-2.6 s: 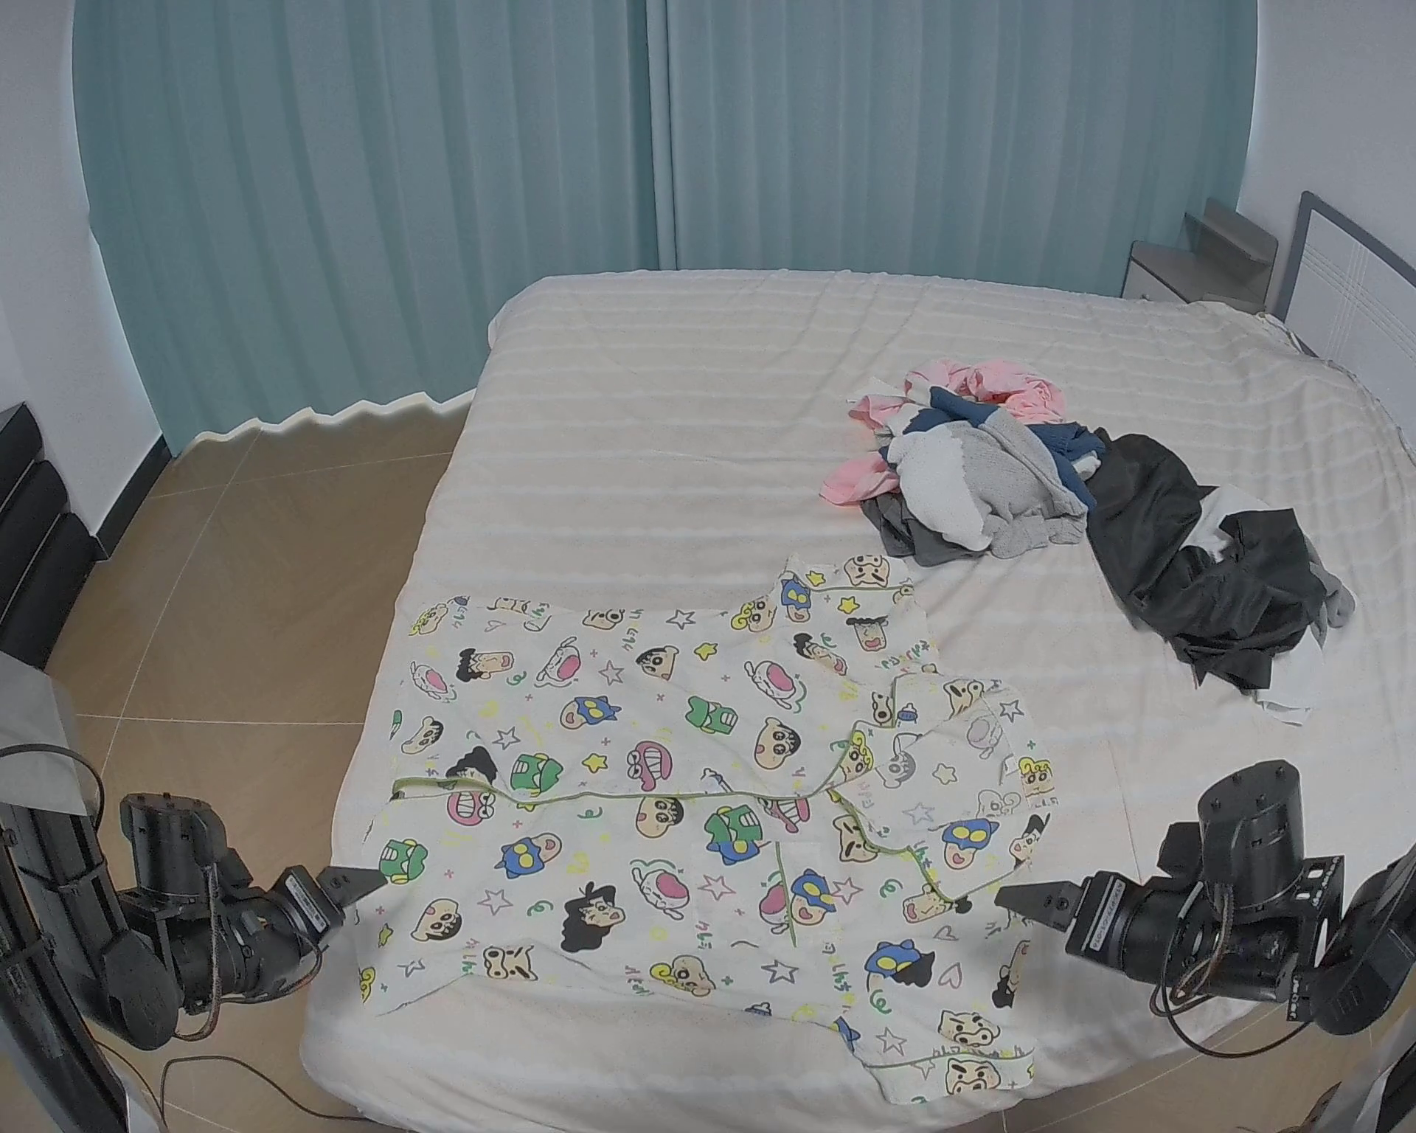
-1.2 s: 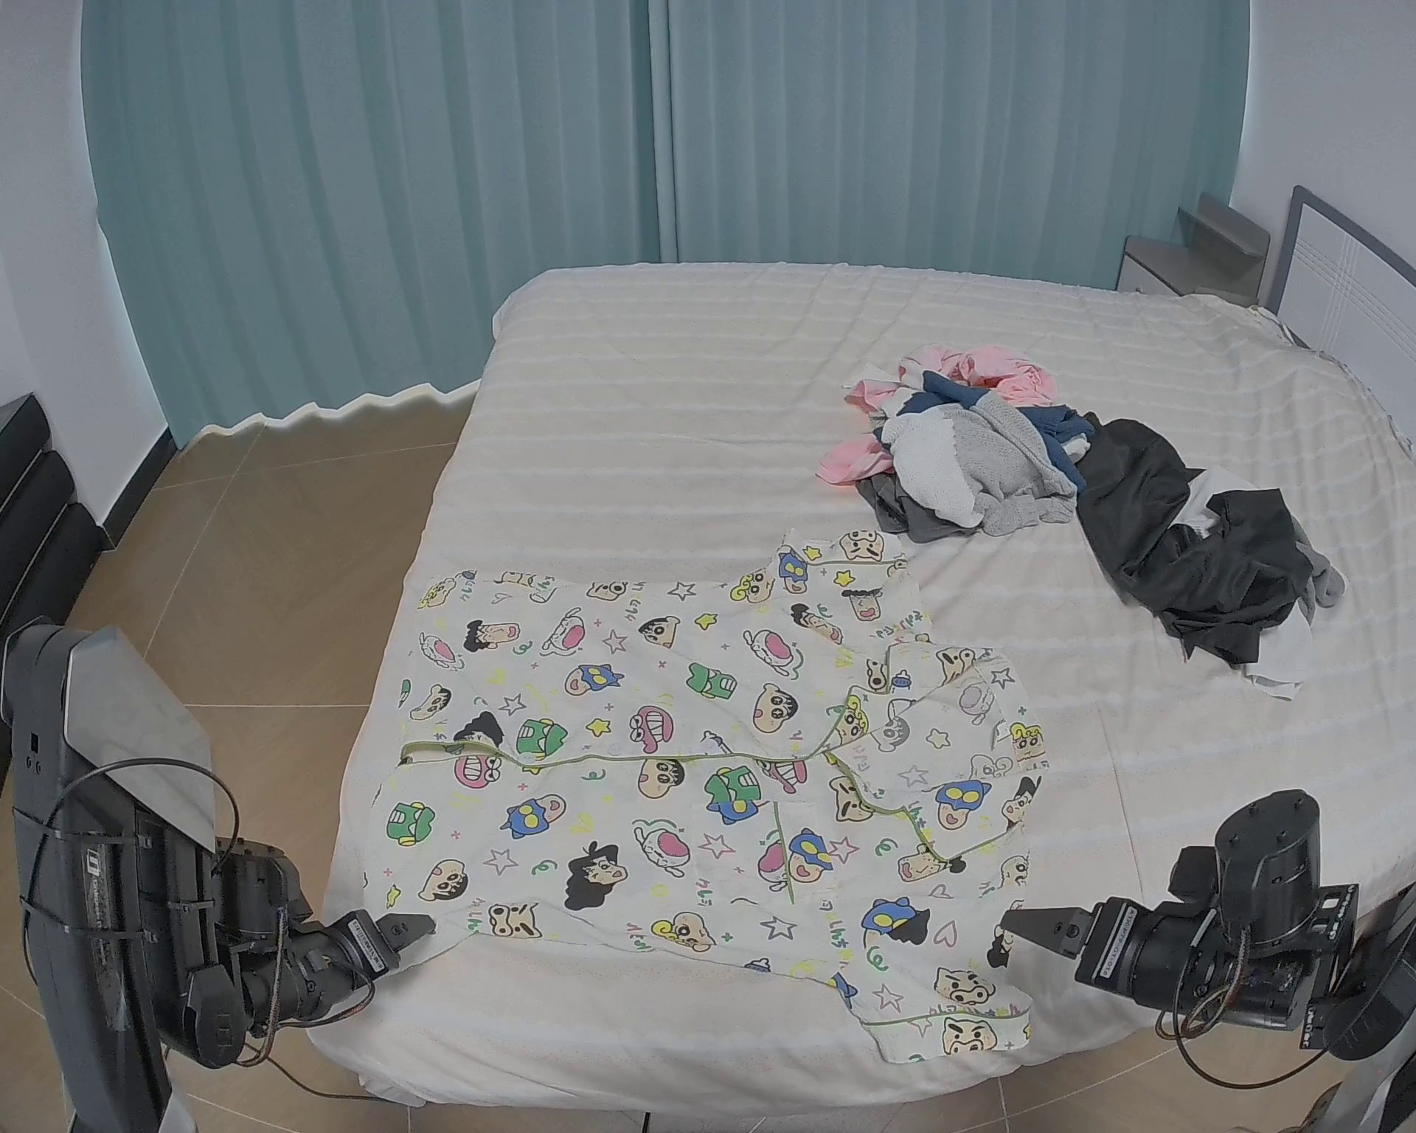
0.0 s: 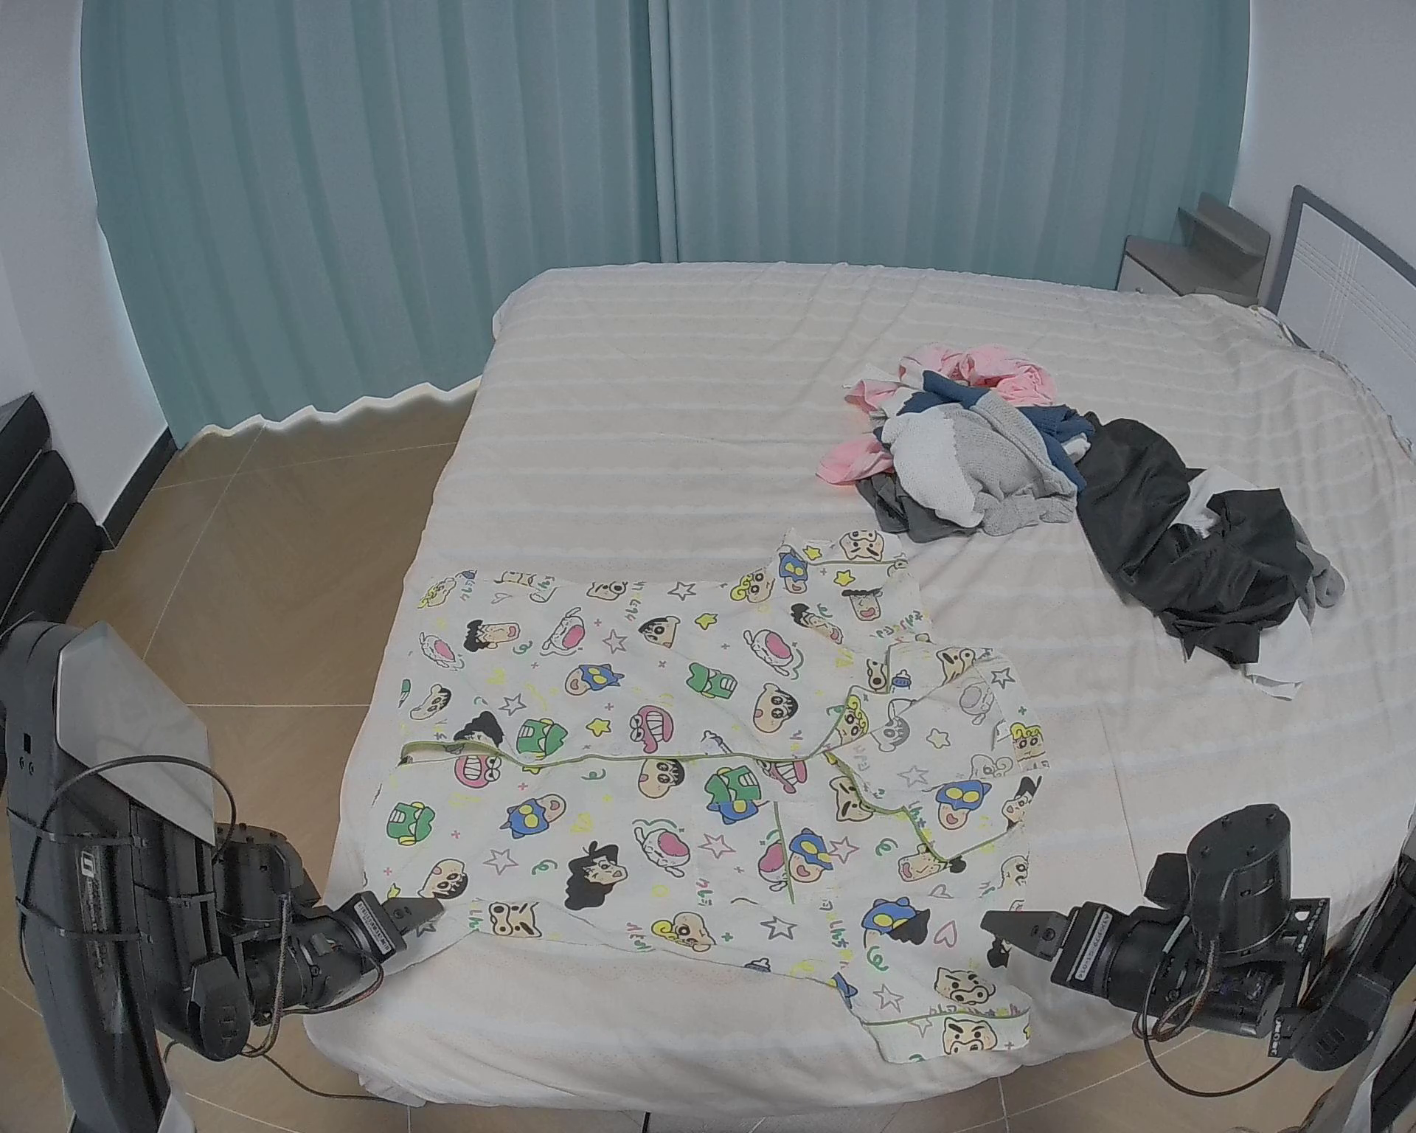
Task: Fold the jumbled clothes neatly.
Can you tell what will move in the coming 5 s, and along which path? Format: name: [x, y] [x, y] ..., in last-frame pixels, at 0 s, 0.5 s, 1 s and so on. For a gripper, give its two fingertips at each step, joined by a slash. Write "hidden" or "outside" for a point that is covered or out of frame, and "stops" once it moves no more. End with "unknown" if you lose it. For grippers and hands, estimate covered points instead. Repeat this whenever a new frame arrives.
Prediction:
white cartoon-print pajama shirt: [706, 777] [706, 777] [704, 778] [704, 779] [704, 779] [704, 780] [701, 787] [698, 805] [700, 831] [704, 847] [711, 817]
robot's left gripper: [381, 948]/[435, 906] [401, 932]/[404, 930] [388, 939]/[391, 936] [386, 938]/[390, 936] [387, 938]/[390, 936] [386, 938]/[389, 936] [379, 940]/[383, 938] [373, 973]/[378, 972] [365, 1019]/[370, 1019] [360, 1028]/[365, 1029] [358, 928]/[363, 927]
robot's right gripper: [989, 908]/[1065, 940] [976, 961]/[1066, 966] [949, 995]/[1042, 984] [924, 1017]/[1017, 1004] [933, 1016]/[1003, 1006] [965, 1010]/[970, 1009] [976, 1037]/[981, 1036] [987, 1055]/[992, 1054] [993, 1091]/[998, 1090] [1002, 1117]/[1007, 1116] [1012, 1031]/[1017, 1031]

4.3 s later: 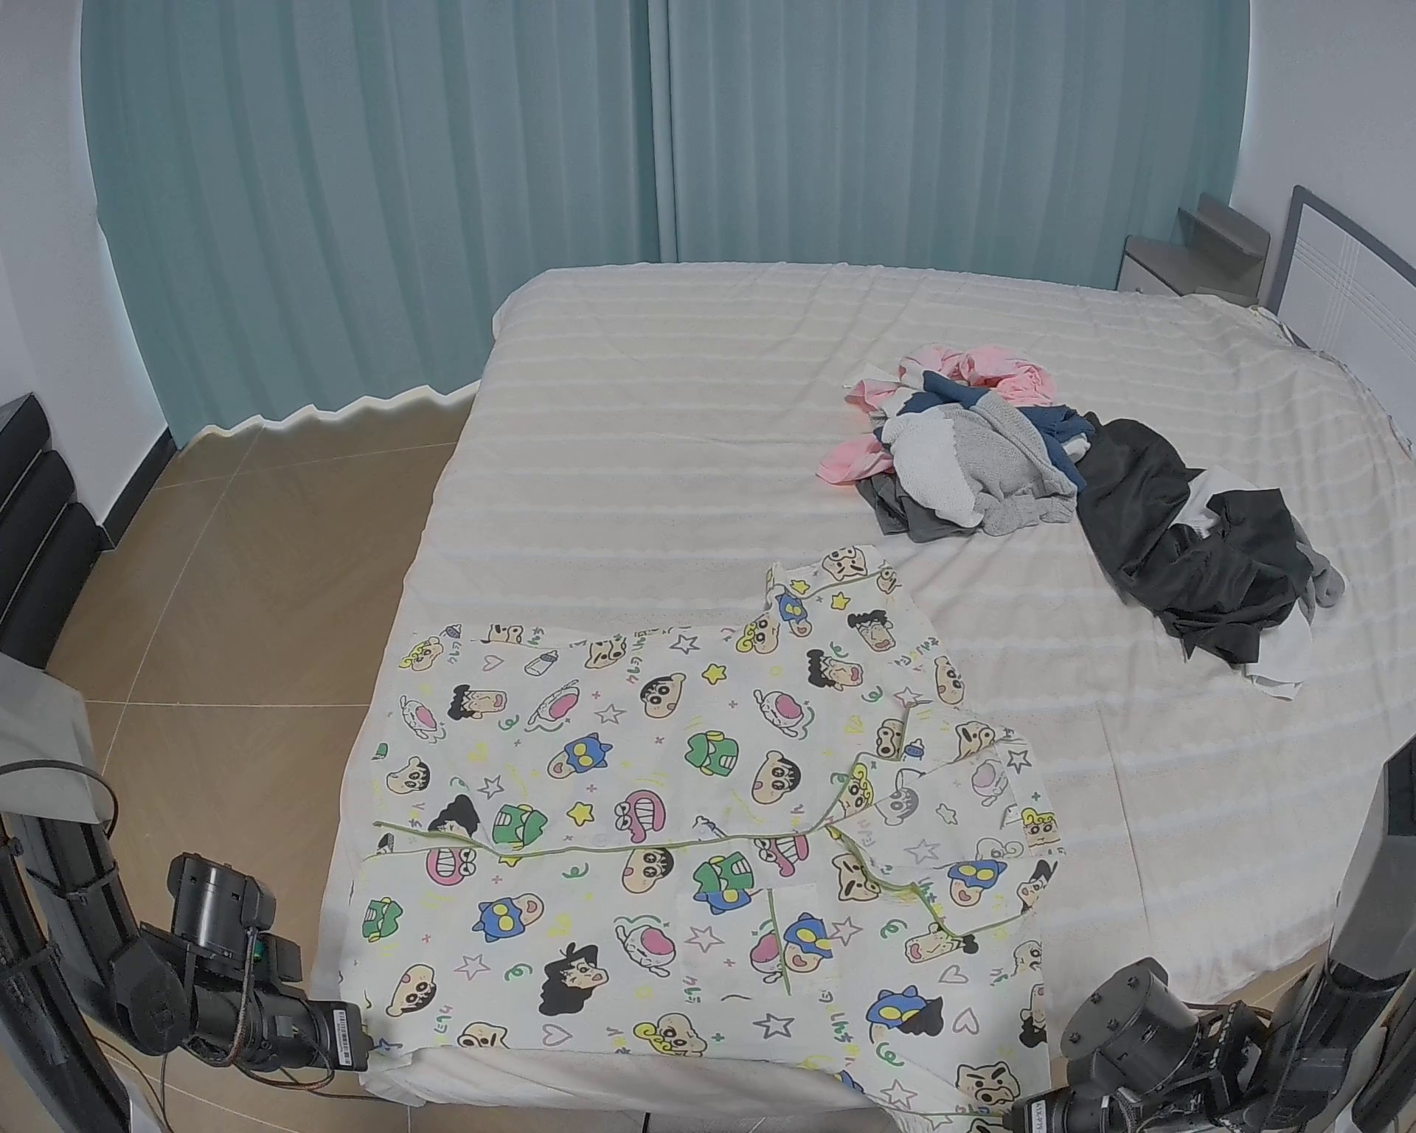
white cartoon-print pajama shirt: [704, 847] [707, 832] [710, 798] [706, 778] stops
robot's left gripper: [362, 1044]/[367, 1044] [358, 970]/[363, 970] [362, 858]/[366, 856] [382, 798]/[386, 796] [389, 785]/[393, 782] [397, 779]/[401, 777] [397, 766]/[405, 760] [332, 777]/[397, 725] [306, 796]/[371, 760] [364, 790]/[431, 762] [398, 817]/[467, 791]
robot's right gripper: [1006, 1113]/[1011, 1111] [999, 1080]/[1004, 1078] [1011, 951]/[1015, 952] [988, 837]/[992, 839] [954, 782]/[958, 784] [956, 776]/[960, 777] [956, 766]/[960, 768] [931, 745]/[1008, 786] [987, 773]/[1058, 821] [999, 803]/[1059, 852] [995, 817]/[1056, 866]

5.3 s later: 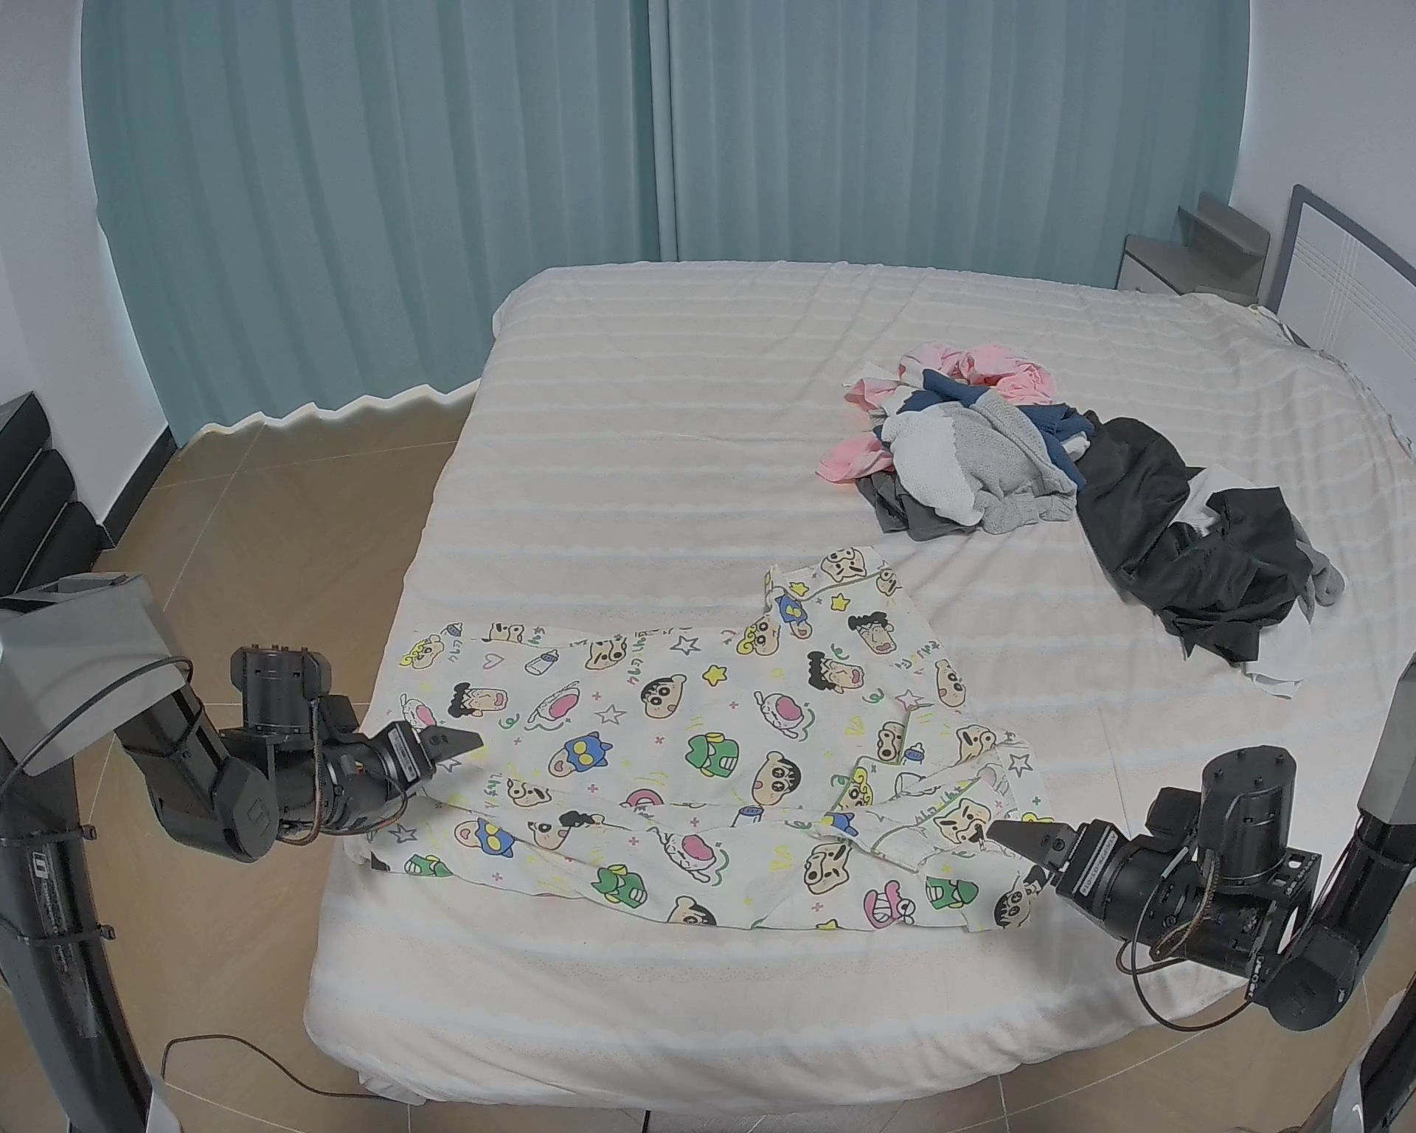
robot's left gripper: [408, 785]/[470, 738] [375, 709]/[423, 641] [320, 778]/[383, 756] [322, 829]/[385, 826] [337, 827]/[400, 828] [372, 846]/[376, 846] [361, 877]/[365, 877] [346, 906]/[350, 907] [319, 920]/[374, 916] [310, 948]/[339, 921] [301, 947]/[330, 924]
robot's right gripper: [995, 818]/[1055, 868] [996, 824]/[1056, 873] [997, 829]/[1056, 878] [993, 837]/[1054, 884] [989, 844]/[1051, 890] [989, 848]/[1051, 894] [989, 850]/[1051, 895] [989, 850]/[1051, 895] [985, 844]/[1041, 899] [988, 821]/[1033, 888] [944, 779]/[992, 853]

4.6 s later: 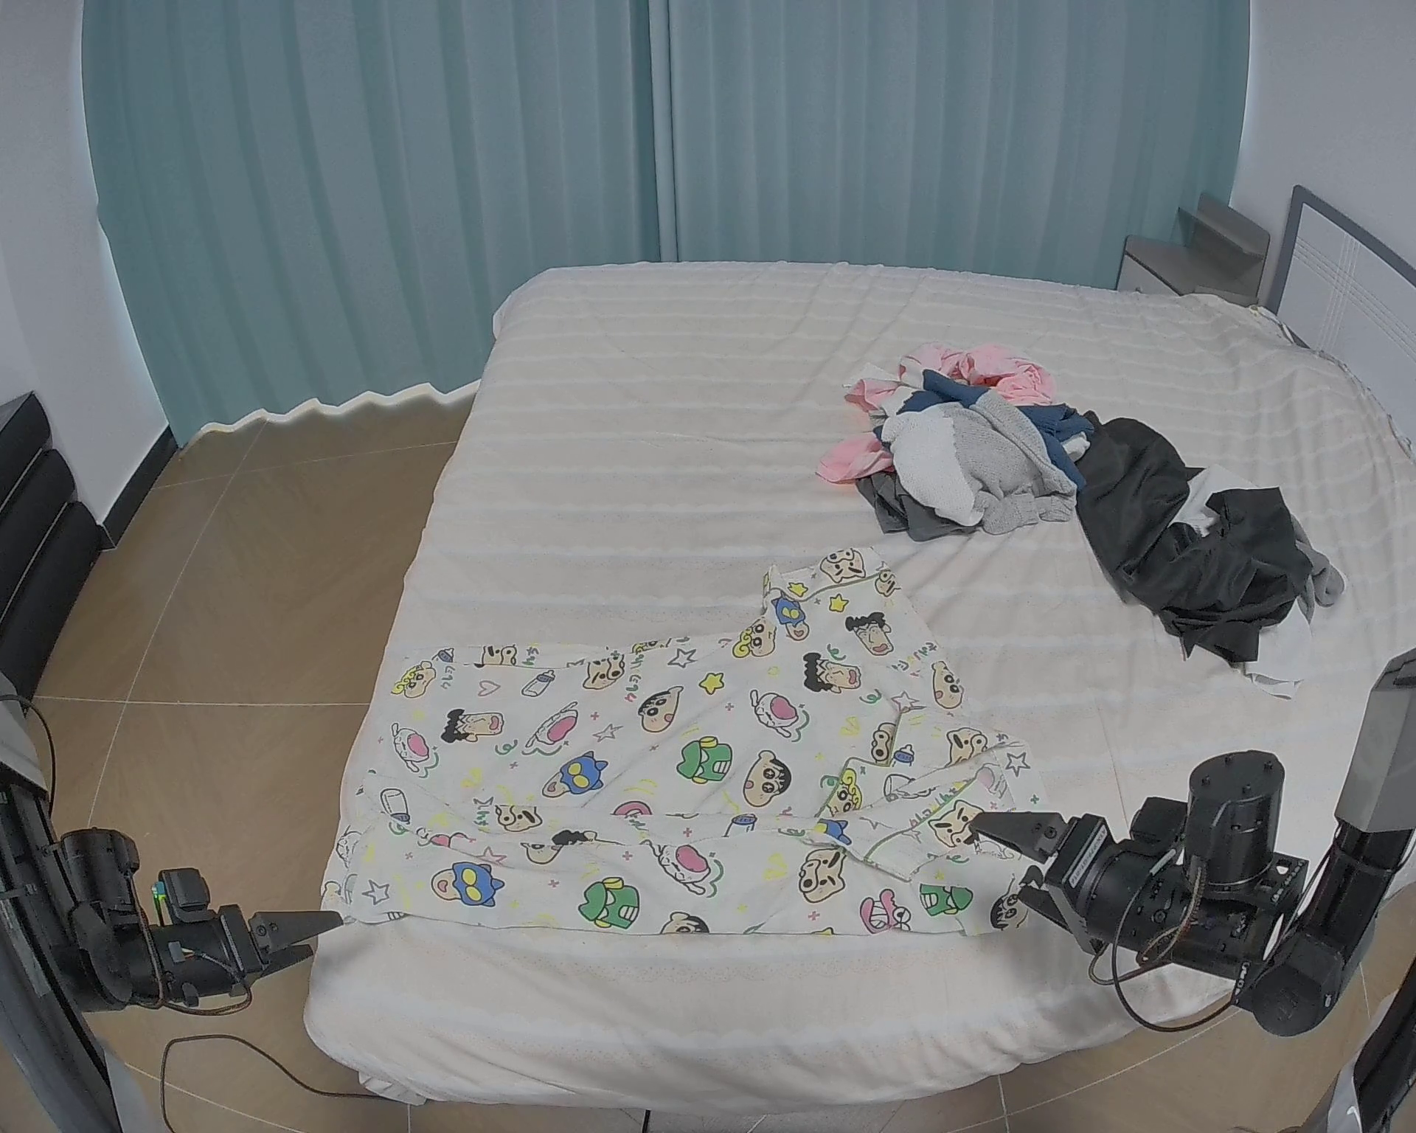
robot's left gripper: [306, 949]/[333, 920] [303, 949]/[334, 930] [307, 957]/[338, 939] stops
robot's right gripper: [979, 812]/[1023, 882] [932, 772]/[983, 846] [891, 806]/[949, 872] [897, 785]/[953, 853] [868, 793]/[944, 840] [844, 818]/[924, 859] [834, 812]/[912, 854] [871, 836]/[876, 838] [861, 853]/[865, 855] [864, 853]/[869, 855] [863, 812]/[868, 814]

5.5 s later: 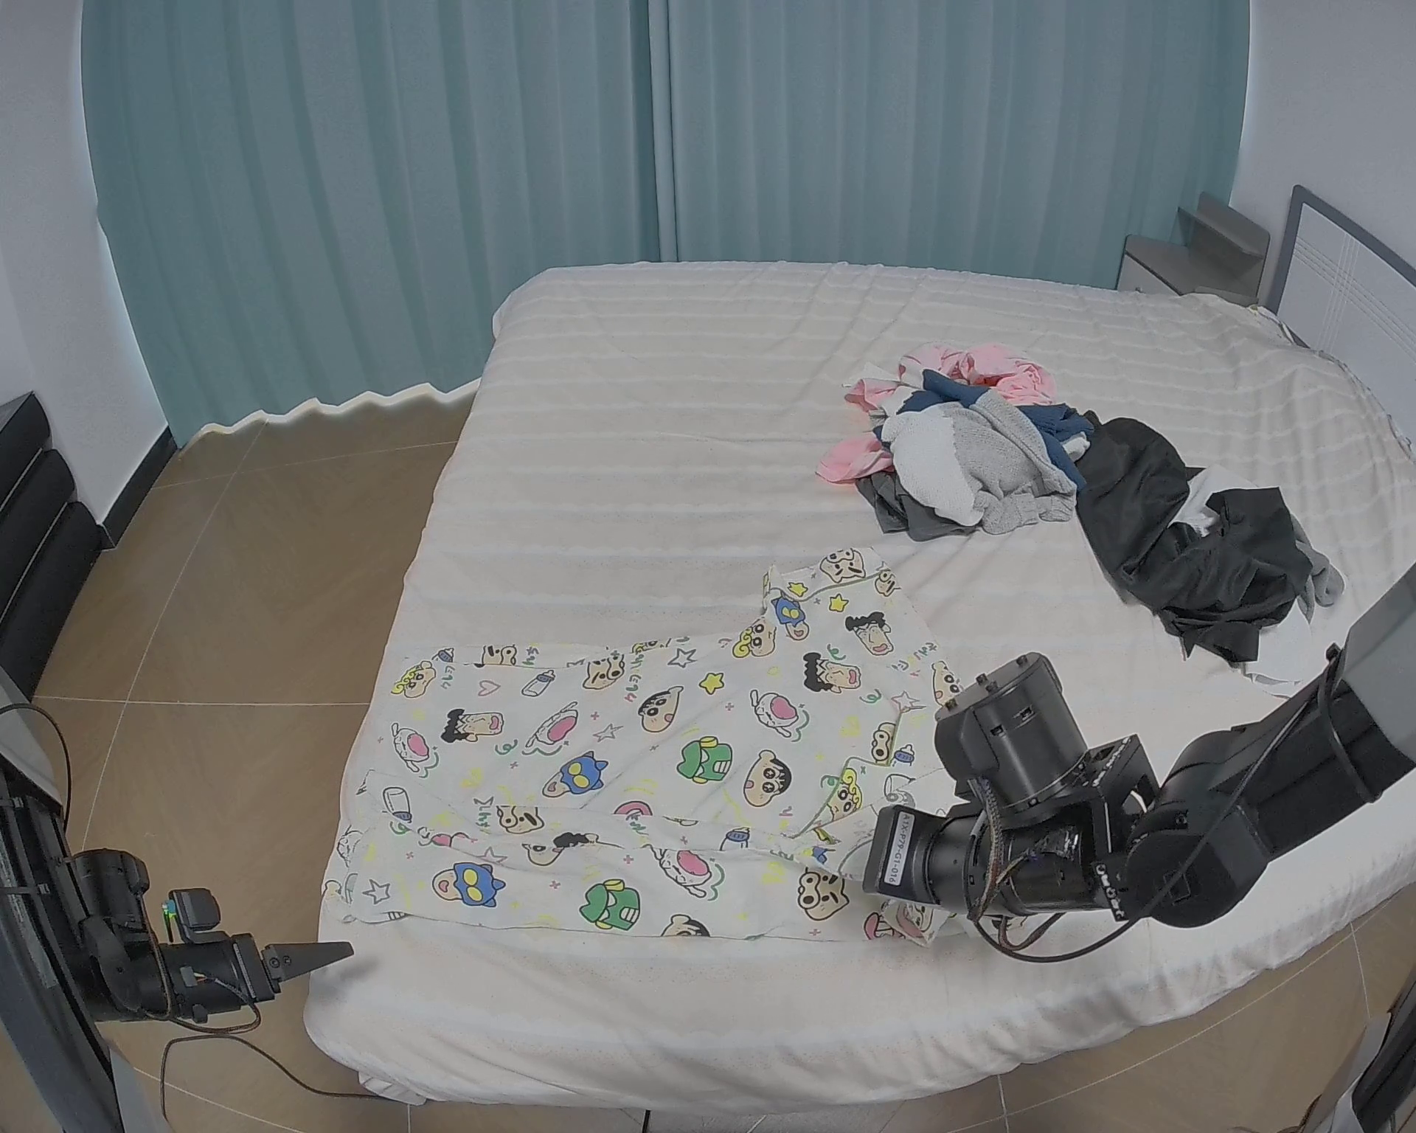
robot's right gripper: [867, 858]/[873, 859] [806, 891]/[847, 899] [820, 874]/[930, 900] [864, 866]/[960, 897] [882, 862]/[969, 891] [888, 870]/[969, 896] [924, 872]/[928, 874] [950, 865]/[954, 866] [972, 867]/[975, 868] [982, 866]/[986, 868] [947, 839]/[1021, 868]

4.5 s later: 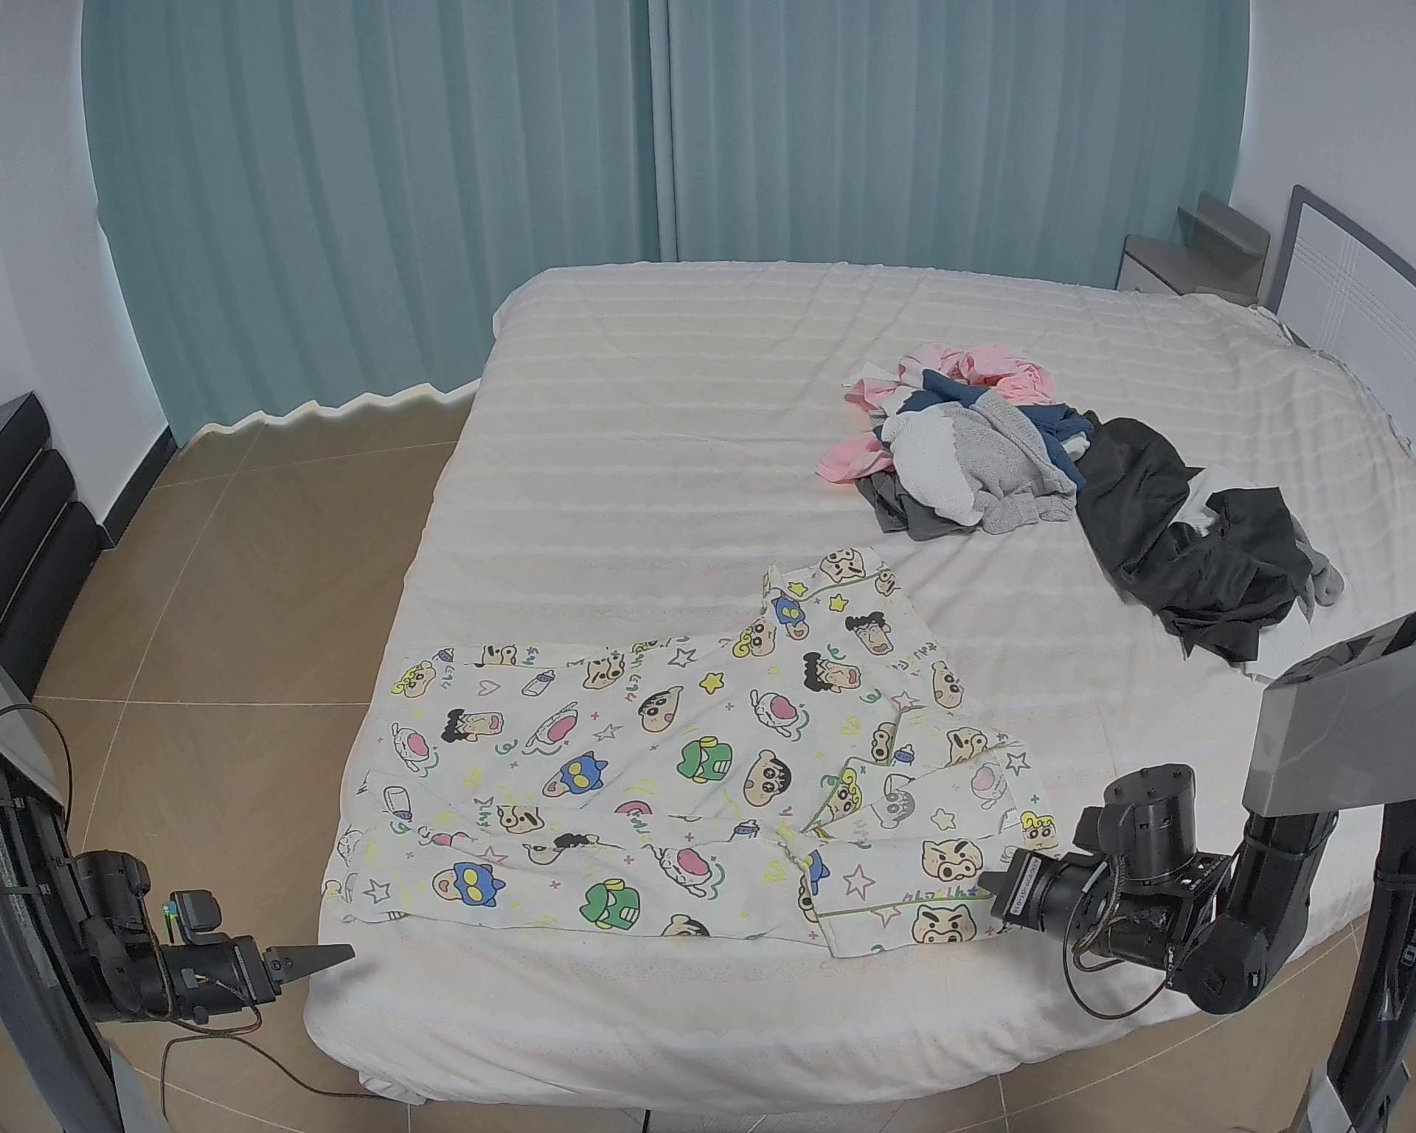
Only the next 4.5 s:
white cartoon-print pajama shirt: [693, 783] [693, 783] [693, 783] [695, 839] [697, 900] [697, 916] stops
robot's left gripper: [310, 963]/[344, 951] [310, 963]/[344, 951] [309, 958]/[343, 947] [309, 957]/[343, 947] [304, 949]/[339, 941] [274, 863]/[321, 843] [346, 740]/[402, 716] [375, 747]/[436, 738] [374, 765]/[436, 758] [402, 763]/[407, 762]
robot's right gripper: [982, 866]/[986, 868] [947, 839]/[1021, 868] [995, 801]/[1066, 837] [1013, 784]/[1081, 823] [1012, 789]/[1080, 827] [1008, 783]/[1076, 821] [1000, 788]/[1069, 824] [984, 800]/[1057, 834] [980, 804]/[1053, 837] [971, 757]/[1044, 794]

